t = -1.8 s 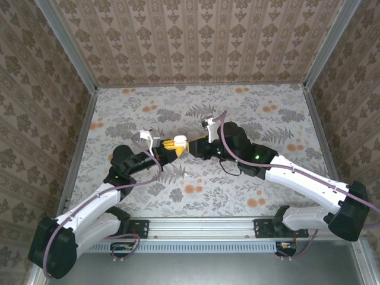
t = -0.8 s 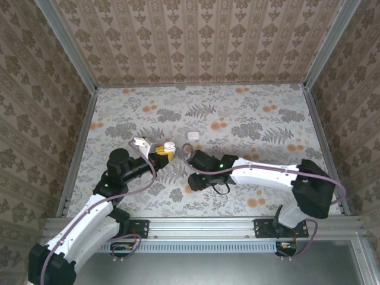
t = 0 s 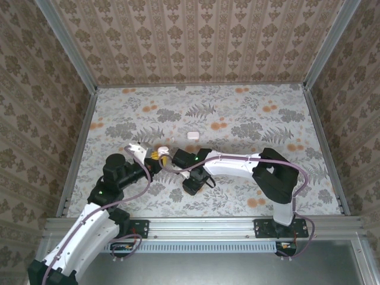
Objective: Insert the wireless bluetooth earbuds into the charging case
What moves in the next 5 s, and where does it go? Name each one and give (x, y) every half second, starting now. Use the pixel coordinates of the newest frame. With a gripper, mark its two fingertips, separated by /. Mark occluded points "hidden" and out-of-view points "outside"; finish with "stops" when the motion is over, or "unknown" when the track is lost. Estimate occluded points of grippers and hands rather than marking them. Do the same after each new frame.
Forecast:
white open charging case: (163, 151) (163, 152) (162, 152) (165, 151) (175, 149) (180, 148) (180, 149) (183, 155) (183, 154) (179, 149) (174, 149)
robot's left gripper: (163, 155)/(165, 157) (162, 157)/(164, 158) (161, 156)/(163, 158) (166, 155)/(167, 156) (175, 150)/(175, 151) (181, 153)/(182, 154) (181, 151)/(182, 152) (185, 157)/(185, 158) (185, 157)/(185, 159) (179, 153)/(180, 155) (172, 152)/(173, 153)
robot's right gripper: (191, 190)/(197, 183) (193, 191)/(197, 185) (197, 188)/(199, 185) (203, 176)/(211, 173) (193, 149)/(203, 147) (184, 147)/(192, 145) (181, 143)/(184, 143) (177, 146)/(179, 145) (177, 146)/(179, 145) (190, 138)/(198, 135) (209, 164)/(217, 162)

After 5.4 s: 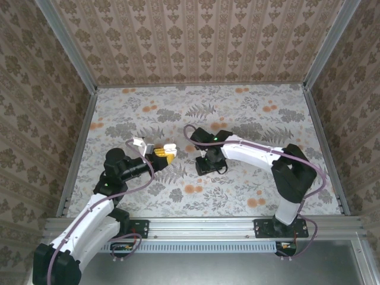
white open charging case: (170, 150) (169, 150) (169, 150) (169, 150) (171, 147) (178, 146) stops
white earbud: (210, 180) (210, 180) hidden hidden hidden (189, 138) (178, 141) (179, 141) (179, 143) stops
robot's left gripper: (171, 153)/(172, 154) (169, 153)/(170, 155) (169, 153)/(170, 155) (169, 153)/(170, 155) (169, 149)/(170, 151) (179, 150)/(179, 151) stops
robot's right gripper: (202, 172)/(210, 170) (204, 177)/(211, 174) (206, 179)/(211, 177) (208, 178)/(210, 177) (203, 153)/(204, 152) (190, 132)/(190, 132) (179, 135)/(180, 135) (181, 138)/(181, 138) (181, 143)/(181, 142) (180, 146)/(181, 145) (178, 150)/(186, 142)

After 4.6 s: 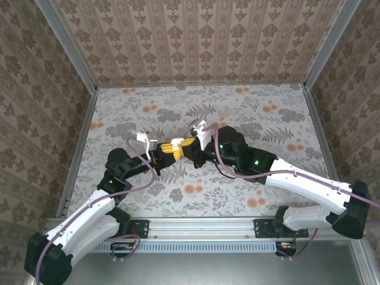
white open charging case: (178, 144) (177, 143) (177, 143) (176, 143) (176, 143) (176, 143) (178, 147) (175, 152) (169, 151) (167, 149) (167, 149)
white earbud: (179, 145) (180, 145) (180, 145) (180, 145) (180, 145) (180, 145) (181, 149) (178, 154) (173, 152) (170, 150) hidden
robot's left gripper: (179, 148)/(180, 149) (178, 147)/(179, 149) (178, 147)/(179, 149) (178, 147)/(179, 149) (178, 147)/(179, 148) (178, 147)/(179, 149) (179, 150)/(180, 152) (176, 155)/(177, 157) (168, 154)/(170, 156) stops
robot's right gripper: (180, 146)/(181, 146) (179, 150)/(188, 142) (185, 141)/(192, 137) (181, 146)/(185, 144) (182, 144)/(186, 142) (184, 143)/(188, 142) (185, 143)/(189, 141) (195, 139)/(200, 139) (189, 142)/(195, 142) (178, 145)/(186, 144) (172, 148)/(181, 147)

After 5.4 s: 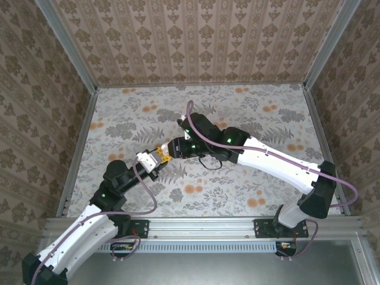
white open charging case: (167, 149) (167, 149) (168, 150) (169, 150) (169, 150) (170, 150) (170, 150) (171, 149) (172, 150) (176, 153) (181, 154)
robot's left gripper: (167, 151)/(169, 153) (168, 151)/(169, 153) (168, 152)/(170, 154) (169, 152)/(171, 155) (170, 152)/(171, 154) (170, 152)/(171, 155) (170, 153)/(172, 155) (171, 152)/(173, 155) (172, 153)/(173, 155) (176, 156)/(177, 158) (182, 157)/(183, 160)
robot's right gripper: (171, 149)/(179, 148) (170, 151)/(178, 150) (173, 150)/(174, 150) (175, 150)/(175, 150) (176, 147)/(176, 147) (174, 148)/(179, 148) (174, 149)/(177, 149) (176, 148)/(177, 148) (178, 146)/(178, 146) (179, 145)/(179, 145) (183, 150)/(183, 150)

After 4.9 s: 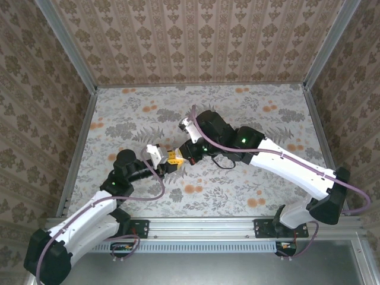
robot's right gripper: (181, 150)/(181, 150) (184, 151)/(184, 150) (184, 153)/(184, 153) (185, 154)/(185, 153) (185, 152)/(185, 152) (185, 152)/(185, 152) (182, 154)/(185, 152) (180, 155)/(184, 151) (177, 156)/(182, 151) (180, 149)/(187, 144) (188, 137)/(192, 135)

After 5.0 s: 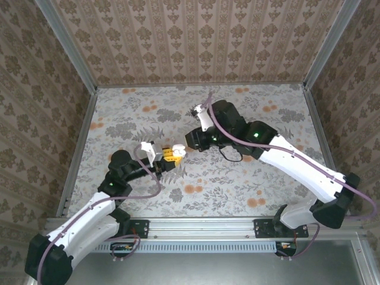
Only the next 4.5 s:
white open charging case: (179, 151) (167, 149) (155, 148) (153, 148) (154, 148) (154, 148) (161, 148) (175, 146) stops
white earbud: (182, 153) (170, 151) (158, 149) (156, 148) (156, 149) (157, 149) (164, 149) (178, 147) stops
white earbud: (172, 140) (172, 140) (172, 140) hidden hidden hidden hidden hidden (180, 136) (176, 140)
robot's left gripper: (179, 153)/(180, 156) (155, 148)/(157, 149) (153, 151)/(155, 152) (153, 151)/(155, 152) (153, 151)/(155, 153) (154, 152)/(156, 153) (163, 152)/(165, 153) (176, 149)/(178, 151) stops
robot's right gripper: (186, 139)/(190, 137) (183, 135)/(189, 135) (166, 132)/(174, 131) (171, 139)/(178, 137) (171, 139)/(176, 137) (176, 140)/(177, 140) (190, 133)/(191, 132) (186, 129)/(187, 128) (183, 133)/(184, 132) (178, 137)/(179, 136)

